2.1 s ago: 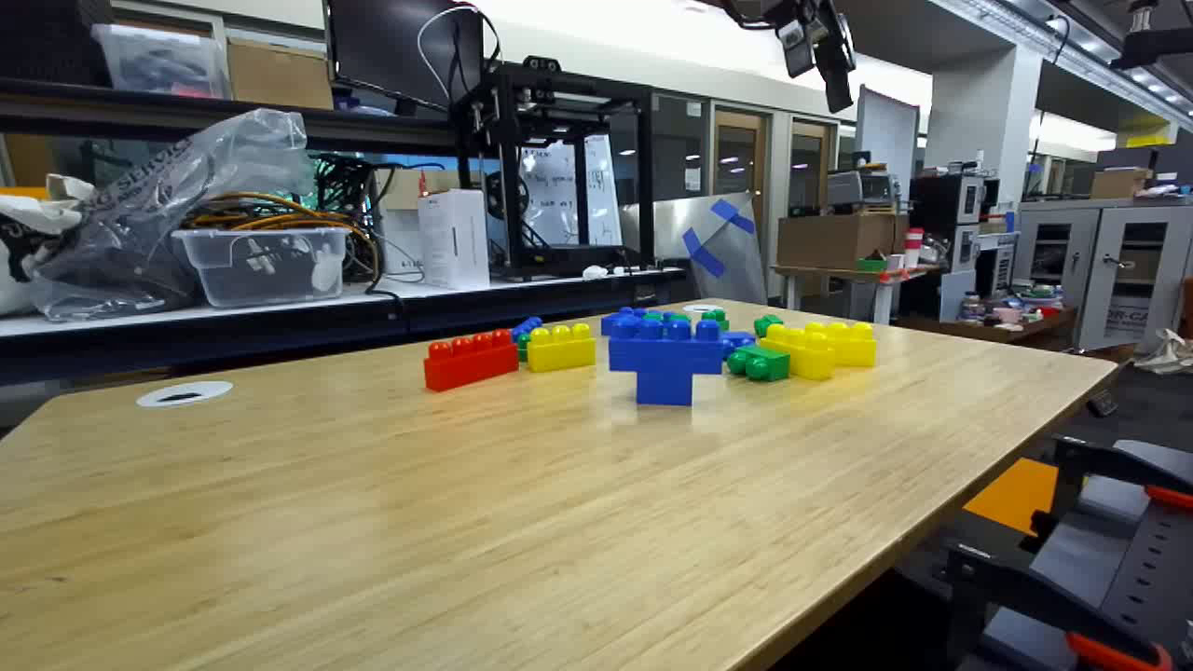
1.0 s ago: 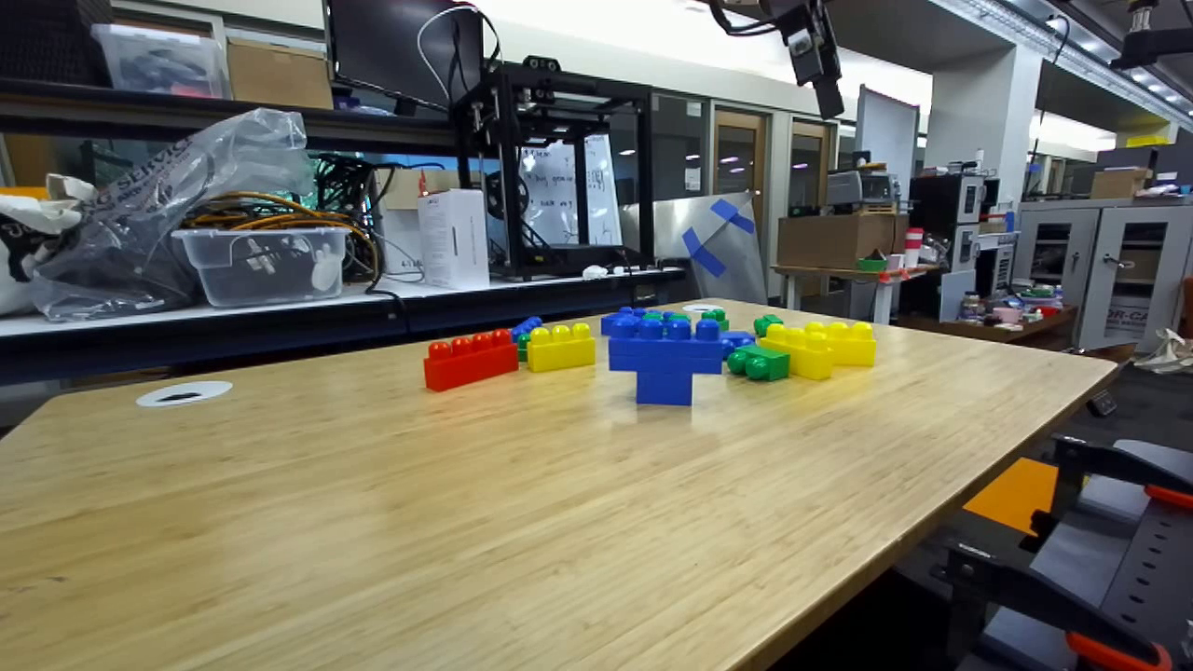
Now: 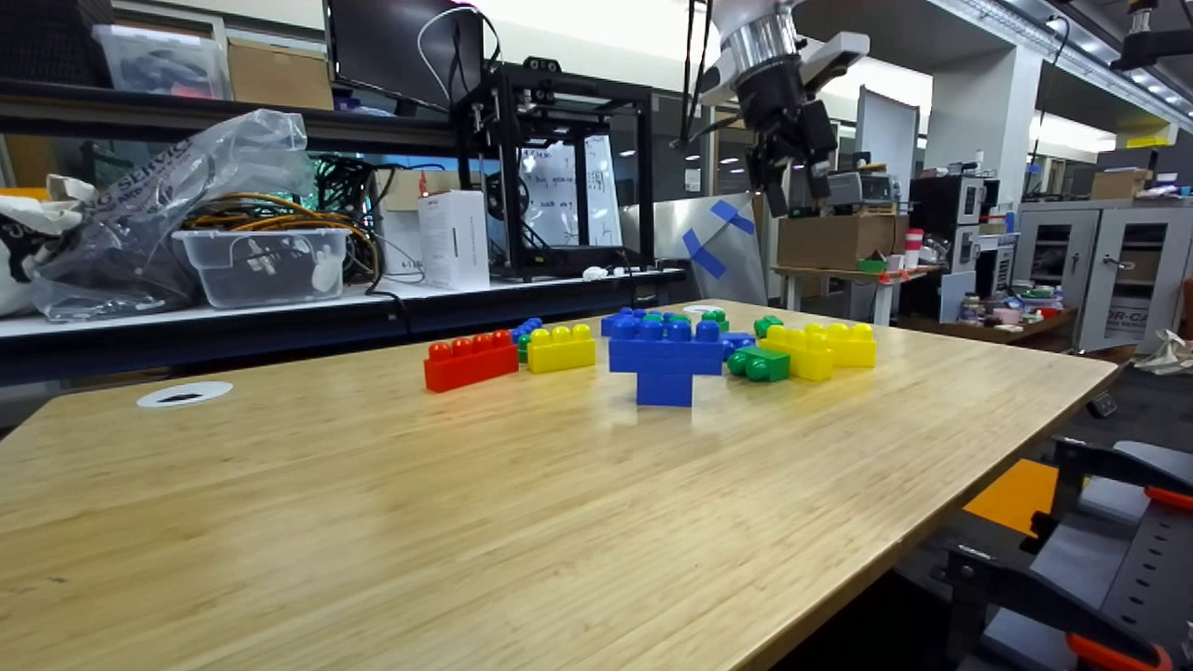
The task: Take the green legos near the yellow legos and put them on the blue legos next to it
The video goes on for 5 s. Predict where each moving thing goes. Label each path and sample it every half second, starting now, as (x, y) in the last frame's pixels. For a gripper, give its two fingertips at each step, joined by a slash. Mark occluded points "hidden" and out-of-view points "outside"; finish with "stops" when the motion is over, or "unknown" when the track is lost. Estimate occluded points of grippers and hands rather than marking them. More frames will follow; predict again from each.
gripper: (780, 214)/(820, 197) (779, 235)/(826, 221) (777, 235)/(824, 221) (735, 250)/(778, 236) (738, 285)/(783, 270) (733, 307)/(781, 299) (728, 328)/(777, 329) (732, 338)/(782, 343) stops

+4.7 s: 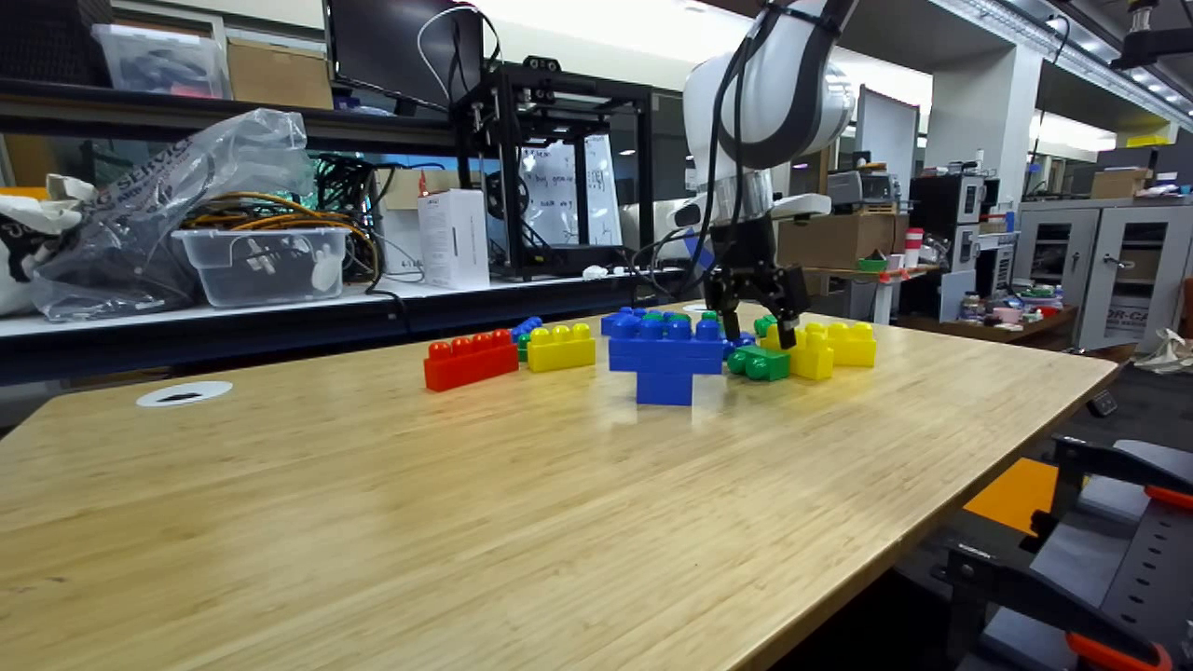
green lego block: (759, 363) (759, 363) (759, 363) (757, 362) (753, 361) (744, 328) (729, 260) (718, 223) (710, 205) (712, 224) (658, 268)
gripper: (734, 339)/(785, 345) (734, 346)/(786, 352) (732, 348)/(784, 355) (729, 353)/(779, 360) (733, 358)/(769, 364) (725, 342)/(759, 348) (703, 262)/(742, 264) (699, 215)/(748, 209) (690, 211)/(731, 200) (699, 234)/(727, 217) (658, 282)/(664, 266)

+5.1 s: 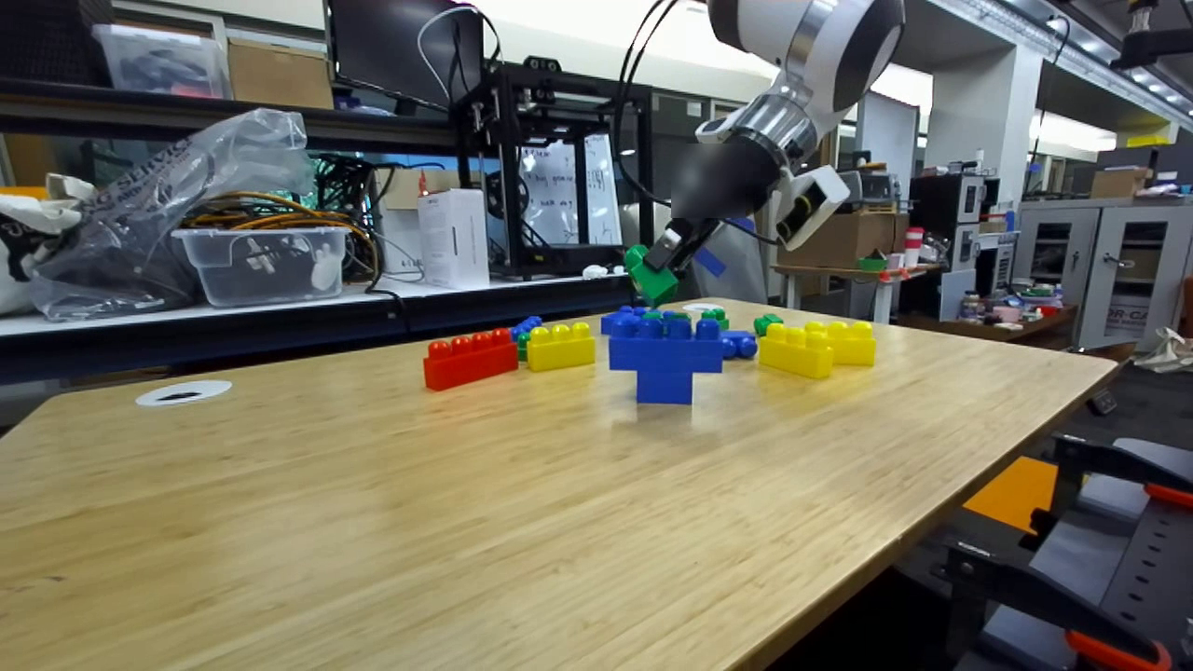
green lego block: (651, 274) (682, 286) (709, 293) (710, 272) (705, 267) (700, 261) (694, 237) (688, 212) (683, 212) (678, 240) (672, 257)
gripper: (652, 287)/(656, 272) (662, 285)/(655, 280) (710, 294)/(718, 298) (709, 269)/(719, 275) (708, 268)/(718, 274) (697, 259)/(706, 265) (692, 234)/(698, 242) (687, 208)/(694, 215) (684, 212)/(691, 217) (676, 244)/(683, 248) (672, 259)/(678, 263)

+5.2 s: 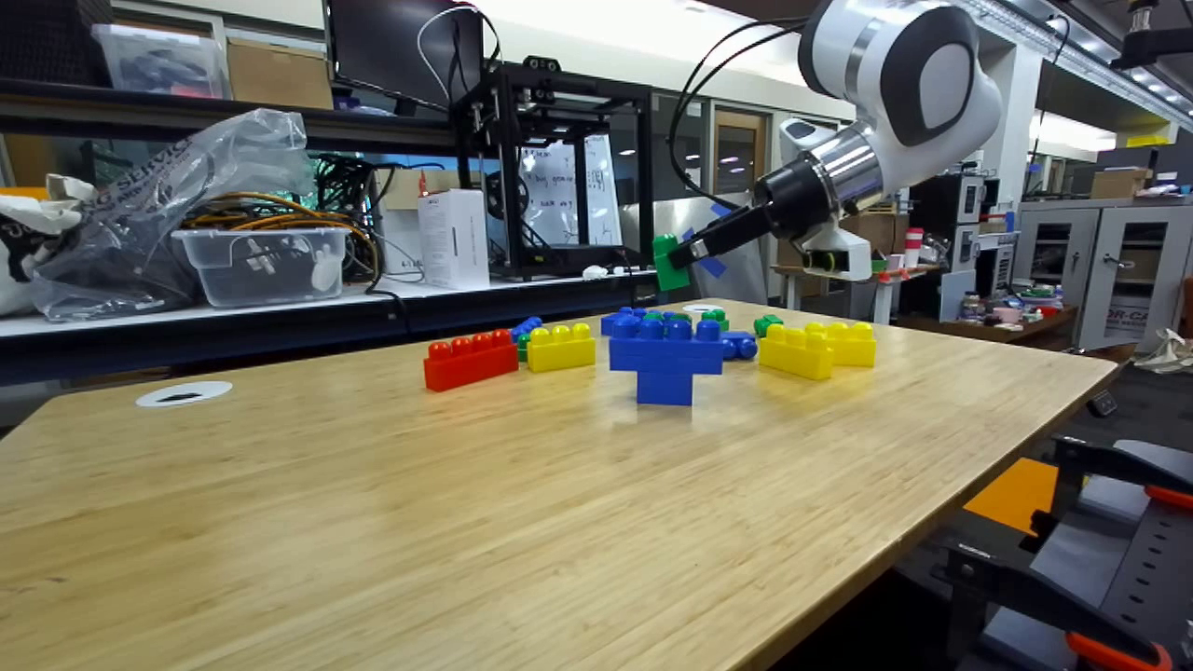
green lego block: (671, 263) (665, 269) (660, 278) (653, 281) (646, 280) (643, 284) (649, 298) stops
gripper: (671, 265)/(676, 268) (665, 271)/(669, 273) (662, 282)/(665, 284) (652, 291)/(655, 293) (642, 283)/(645, 286) (647, 284)/(649, 286) (655, 301)/(656, 303) (656, 307)/(657, 309) (661, 306)/(661, 308) (655, 305)/(655, 307) (645, 307)/(643, 312)

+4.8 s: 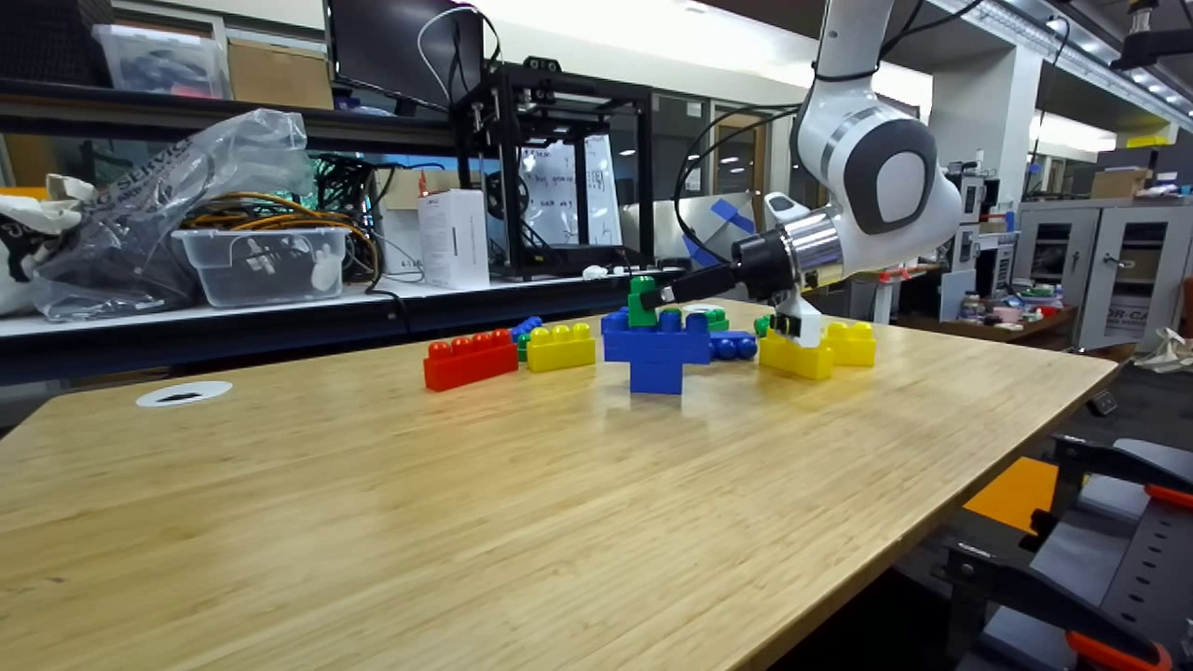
gripper: (648, 305)/(647, 309) (651, 314)/(650, 322) (674, 343)/(678, 362) (673, 326)/(679, 346) (674, 282)/(684, 303) (670, 250)/(684, 271) (679, 207)/(692, 219) (671, 179)/(687, 183) (666, 166)/(686, 165) (664, 147)/(686, 141) (674, 145)/(695, 136)

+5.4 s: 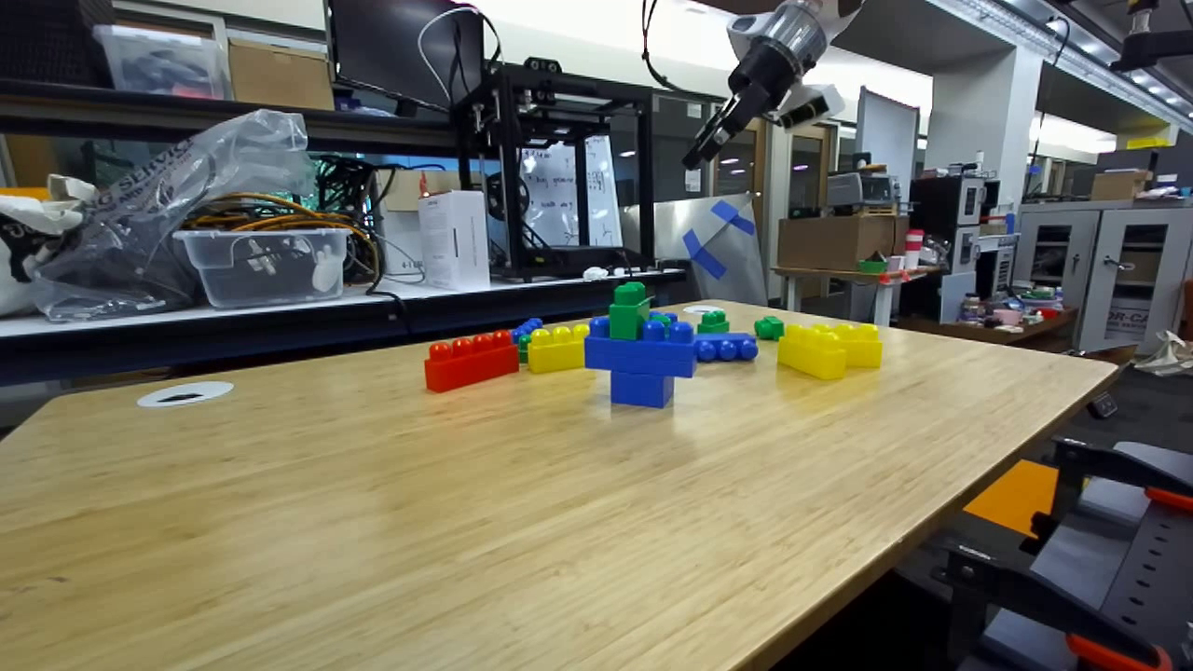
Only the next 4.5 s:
gripper: (689, 165)/(707, 158) (711, 202)/(732, 198) (726, 225)/(761, 217) (720, 242)/(764, 231) (718, 272)/(774, 261) (694, 265)/(748, 264) (678, 235)/(709, 236) (684, 238)/(693, 238) (681, 254)/(677, 250) (702, 254)/(682, 251)

